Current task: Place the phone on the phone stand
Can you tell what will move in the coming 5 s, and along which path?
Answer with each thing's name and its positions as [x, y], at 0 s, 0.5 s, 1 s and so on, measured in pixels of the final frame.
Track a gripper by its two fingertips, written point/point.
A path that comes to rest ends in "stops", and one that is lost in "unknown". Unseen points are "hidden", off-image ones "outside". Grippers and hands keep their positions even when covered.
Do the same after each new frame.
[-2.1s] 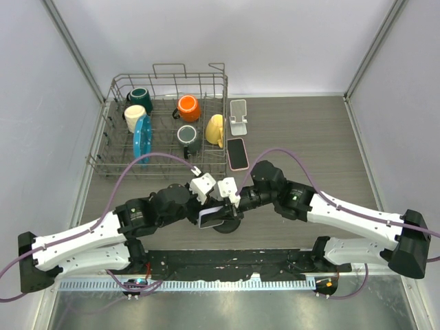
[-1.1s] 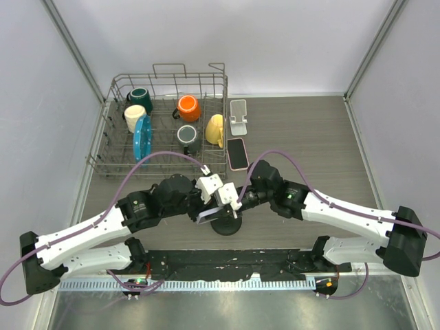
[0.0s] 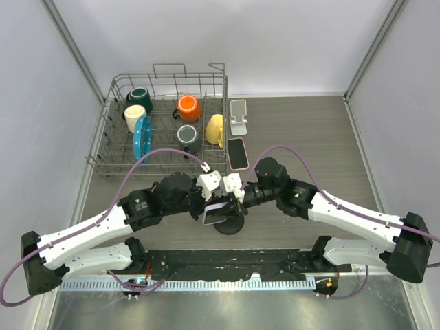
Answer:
lavender-cased phone: [216, 213] [210, 201] [203, 205] [203, 203] [210, 199] [219, 203] [223, 204] [222, 203] [214, 207] [203, 215] [195, 222]
black round-base phone stand: [228, 221] [213, 215] [212, 215] [214, 214] [218, 213] [223, 213] [225, 213] [224, 213] [218, 217] [206, 223] [199, 228]
robot's left gripper: [214, 202]/[214, 202] [199, 192]/[200, 192] [192, 195]/[193, 195] [186, 202]/[187, 203] [170, 201]/[183, 202] [190, 201]/[208, 211] [204, 204]/[220, 217] [191, 201]/[208, 211] [186, 199]/[203, 209] [164, 190]/[176, 201] [167, 189]/[181, 201]
robot's right gripper: [212, 213]/[211, 209] [212, 194]/[215, 192] [202, 198]/[206, 196] [197, 202]/[200, 200] [208, 193]/[213, 190] [225, 202]/[233, 195] [228, 207]/[236, 197] [224, 209]/[229, 201] [221, 213]/[223, 209] [201, 219]/[201, 214] [199, 223]/[199, 218]

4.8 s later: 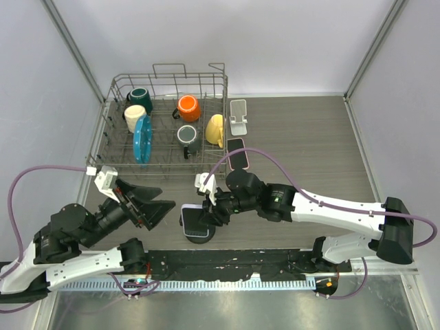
white folding phone stand: [238, 118] [238, 118] [238, 118] [238, 118] [238, 118] [238, 118] [238, 118] [238, 118] [240, 118] [253, 138] [249, 197]
robot's left gripper: [163, 190]/[176, 201] [168, 189]/[183, 201] [174, 184]/[192, 197] [185, 131]/[212, 136] [158, 125]/[185, 126] [157, 126]/[183, 127] [157, 124]/[181, 123] [158, 124]/[181, 123] [159, 124]/[182, 124] [159, 125]/[182, 124] [164, 125]/[185, 124]
robot's right gripper: [199, 222]/[199, 217] [198, 229]/[200, 213] [215, 215]/[222, 194] [247, 173]/[267, 170] [252, 122]/[269, 124] [237, 112]/[252, 111] [235, 111]/[251, 110] [228, 108]/[245, 107] [232, 110]/[247, 107] [276, 108]/[293, 110] [254, 176]/[272, 178]

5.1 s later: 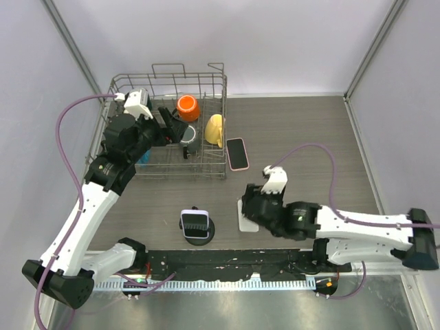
white folding phone stand: [248, 214] hidden hidden hidden hidden [241, 225] stops
pink-cased phone: [237, 154] [237, 154] [237, 154] [237, 154] [237, 154] [237, 154] [237, 154] [237, 154] [240, 152] [245, 150] [248, 148]
robot's left gripper: [166, 125]/[186, 123] [170, 129]/[190, 128] [170, 130]/[190, 130] [170, 131]/[190, 130] [171, 131]/[190, 131] [172, 131]/[191, 131] [172, 132]/[191, 132] [173, 132]/[192, 132] stops
robot's right gripper: [246, 196]/[264, 196] [225, 213]/[244, 214] [236, 214]/[255, 212] [234, 214]/[253, 213] [227, 215]/[250, 212] [244, 183]/[266, 182] [243, 158]/[259, 161] [233, 158]/[233, 158] [226, 161]/[226, 161] [245, 157]/[246, 157] [252, 126]/[267, 127]

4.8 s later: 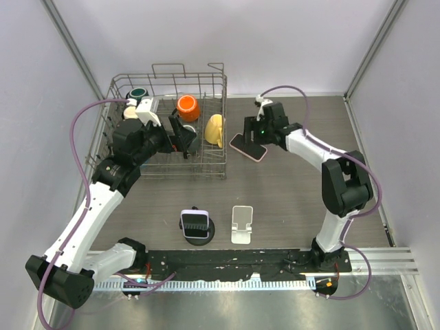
pink-cased phone: [248, 148] [248, 148] [246, 149] [243, 151] [243, 151] [243, 151] [243, 151] [245, 155] [265, 180] [265, 177] [264, 175]
robot's left gripper: [173, 133]/[195, 133] [173, 133]/[195, 133] [174, 133]/[195, 133] [174, 133]/[196, 134] [175, 134]/[196, 134] [176, 134]/[197, 134] [176, 134]/[197, 135] [176, 134]/[197, 135] [176, 134]/[197, 135] [177, 125]/[198, 123] [177, 131]/[199, 131]
robot's right gripper: [244, 141]/[259, 140] [247, 133]/[260, 136] [240, 146]/[253, 145] [237, 154]/[252, 149] [238, 158]/[254, 153] [237, 157]/[254, 152] [235, 156]/[251, 150] [236, 157]/[251, 151] [258, 185]/[276, 184] [256, 179]/[275, 178] [255, 169]/[275, 168]

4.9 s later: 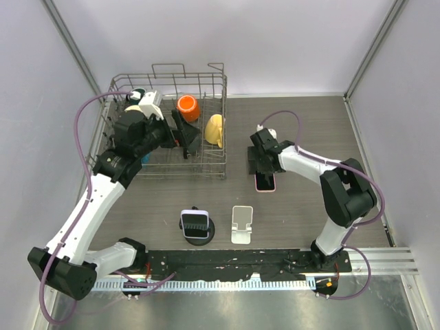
pink-cased phone: [264, 175] [264, 175] [264, 175] [264, 175] [264, 175] [269, 174] [268, 161] [242, 155] [228, 154] [233, 164] [238, 178]
robot's left gripper: [177, 129]/[199, 129] [176, 134]/[197, 135] [176, 134]/[197, 135] [176, 134]/[197, 135] [176, 134]/[198, 136] [177, 134]/[198, 136] [202, 142]/[217, 149] [215, 153]/[230, 166] [224, 164]/[226, 165] [230, 174]/[232, 176] [236, 191]/[236, 193]
robot's right gripper: [255, 172]/[275, 171] [254, 160]/[273, 159] [255, 162]/[275, 161] [253, 165]/[272, 164] [254, 166]/[271, 165] [263, 162]/[281, 163] [266, 144]/[283, 150] [239, 127]/[255, 134] [224, 139]/[241, 143] [245, 161]/[261, 150] [243, 176]/[247, 167]

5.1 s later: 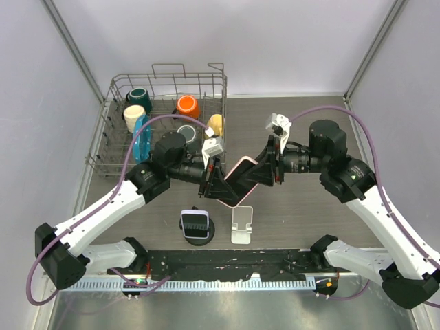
pink-cased phone: [239, 181] [256, 197] [251, 210] [246, 213] [244, 214] stops
robot's left gripper: [238, 194]/[237, 197] [217, 158]/[228, 177] [200, 145]/[217, 160] [201, 146]/[217, 160] [202, 146]/[218, 161] [202, 146]/[218, 161] [203, 147]/[218, 162] [204, 147]/[219, 162] [204, 147]/[219, 162] [197, 143]/[214, 157] [158, 131]/[181, 139]
robot's right gripper: [242, 176]/[244, 170] [260, 186]/[261, 183] [250, 209]/[250, 206] [244, 208]/[243, 206] [242, 209]/[242, 206] [241, 210]/[241, 207] [241, 210]/[240, 207] [240, 213]/[240, 193] [242, 205]/[244, 184] [266, 152]/[288, 139] [303, 137]/[331, 140]

